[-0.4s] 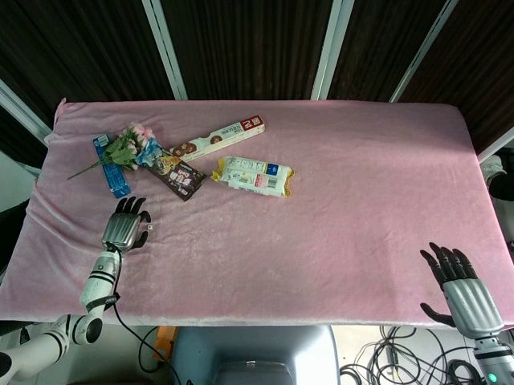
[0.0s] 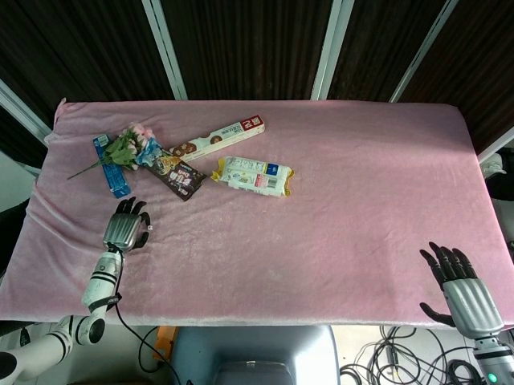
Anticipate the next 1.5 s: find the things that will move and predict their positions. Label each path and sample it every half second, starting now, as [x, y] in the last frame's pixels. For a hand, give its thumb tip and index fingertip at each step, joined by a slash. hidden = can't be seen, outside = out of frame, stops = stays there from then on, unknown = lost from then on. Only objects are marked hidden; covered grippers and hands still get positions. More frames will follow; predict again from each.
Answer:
small white die: [150, 228] [150, 228] [152, 228] [158, 237]
left robot hand: [146, 233]/[149, 225] [148, 232]/[150, 225] [151, 231]/[152, 225] [152, 237]/[158, 216]

